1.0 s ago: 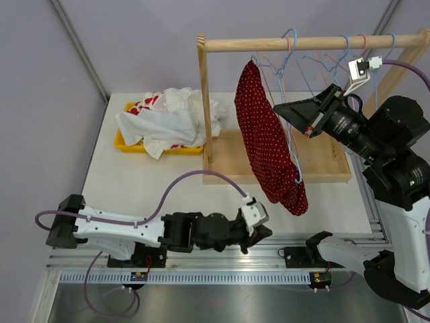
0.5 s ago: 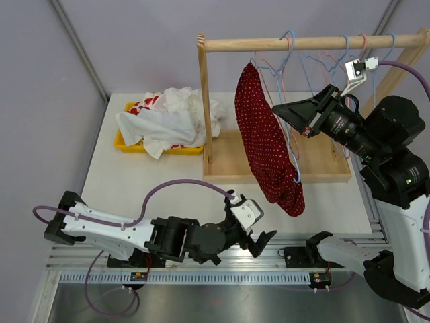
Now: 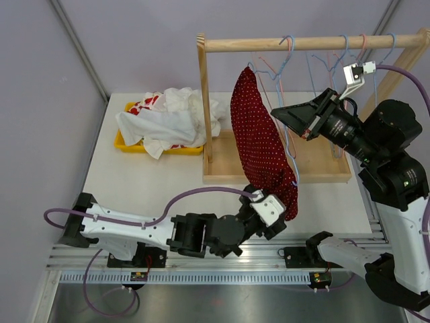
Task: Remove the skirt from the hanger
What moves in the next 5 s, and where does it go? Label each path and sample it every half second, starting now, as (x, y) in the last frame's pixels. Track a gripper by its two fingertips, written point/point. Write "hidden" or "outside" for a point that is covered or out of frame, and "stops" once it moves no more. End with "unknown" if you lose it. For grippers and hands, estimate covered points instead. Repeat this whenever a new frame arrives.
red polka-dot skirt: (263, 148) (266, 148) (268, 148) (267, 153) (248, 204) (235, 229) (199, 173) (136, 95) (157, 105) (156, 108) (156, 108)
light blue hanger: (278, 110) (281, 111) (283, 113) (279, 111) (268, 96) (261, 94) (259, 98) (257, 93) (254, 98) stops
robot's left gripper: (268, 190)/(286, 210) (267, 181)/(281, 196) (264, 184)/(278, 200) (273, 201)/(273, 201) (252, 281)/(252, 281) (246, 244)/(246, 244) (180, 120)/(180, 120) (147, 27)/(147, 27) (164, 116)/(184, 111) (113, 91)/(141, 86) (117, 172)/(143, 168)
robot's right gripper: (274, 111)/(274, 111) (279, 114)/(279, 114) (279, 114)/(279, 114) (278, 112)/(278, 112) (260, 90)/(260, 90) (252, 98)/(252, 98) (252, 103)/(271, 106) (268, 139)/(286, 137) (266, 147)/(285, 145) (302, 149)/(323, 146) (299, 169)/(320, 175)

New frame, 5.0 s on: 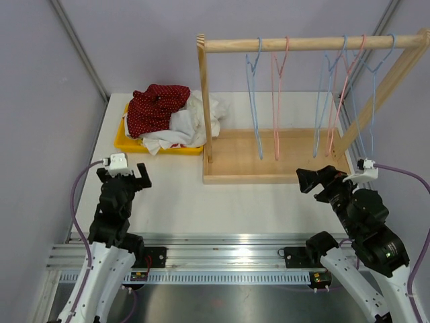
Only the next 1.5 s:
robot's left gripper: (119, 170)/(144, 167) (122, 168)/(146, 164) (130, 165)/(153, 165) (128, 157)/(151, 156)
robot's right gripper: (299, 169)/(320, 175) (301, 179)/(319, 183) (293, 177)/(312, 179) (283, 163)/(304, 165)

